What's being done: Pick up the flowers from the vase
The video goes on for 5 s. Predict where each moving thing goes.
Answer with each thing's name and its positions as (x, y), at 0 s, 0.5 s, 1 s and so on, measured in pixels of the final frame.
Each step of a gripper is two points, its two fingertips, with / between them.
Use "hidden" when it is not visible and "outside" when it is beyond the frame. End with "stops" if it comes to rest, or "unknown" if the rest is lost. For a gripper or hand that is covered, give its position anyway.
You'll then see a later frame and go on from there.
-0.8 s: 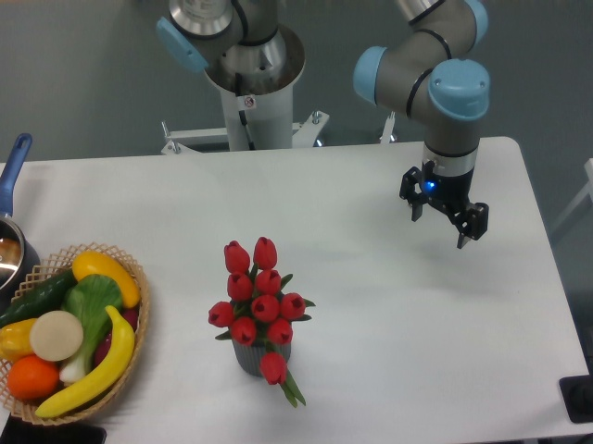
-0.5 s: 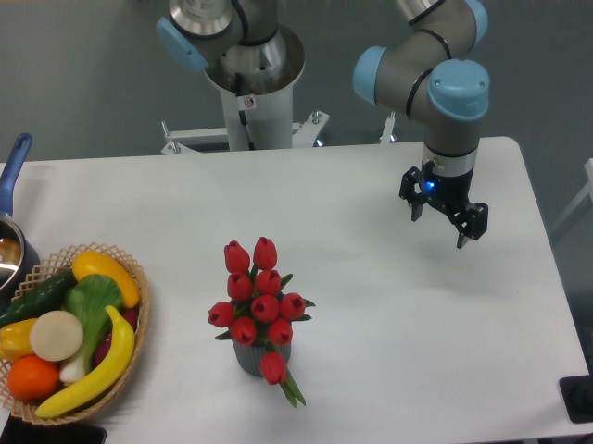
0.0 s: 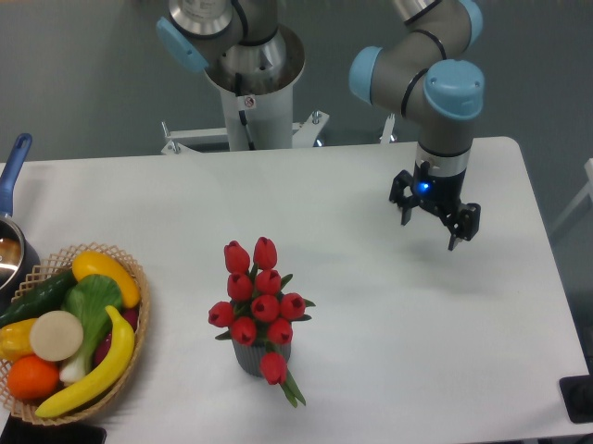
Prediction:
red tulip bouquet: (259, 312) (259, 312) (259, 312) (259, 312) (259, 312) (259, 312) (258, 312) (257, 311) (255, 306) (257, 295) (274, 285)
gripper: (447, 243)/(405, 219) (414, 269)/(365, 246) (372, 263)/(324, 237) (333, 289)/(285, 254) (333, 303)/(286, 266) (327, 309)/(280, 272) (301, 333)/(257, 292) (284, 337)/(242, 294) (260, 327)/(242, 308) (247, 304)/(243, 300) (262, 296)/(256, 291)

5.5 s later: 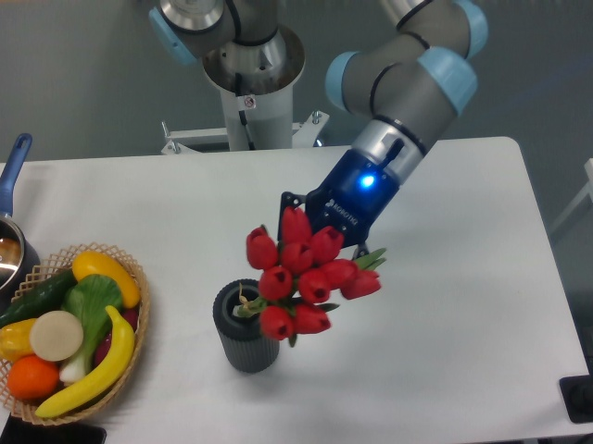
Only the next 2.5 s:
red tulip bouquet: (299, 276) (337, 253) (403, 213) (445, 201) (446, 223) (439, 253)
gripper: (282, 293)/(275, 288) (311, 275)/(303, 270) (392, 242)/(383, 237) (439, 222)/(429, 219) (452, 246)/(446, 245) (451, 256)/(440, 254)

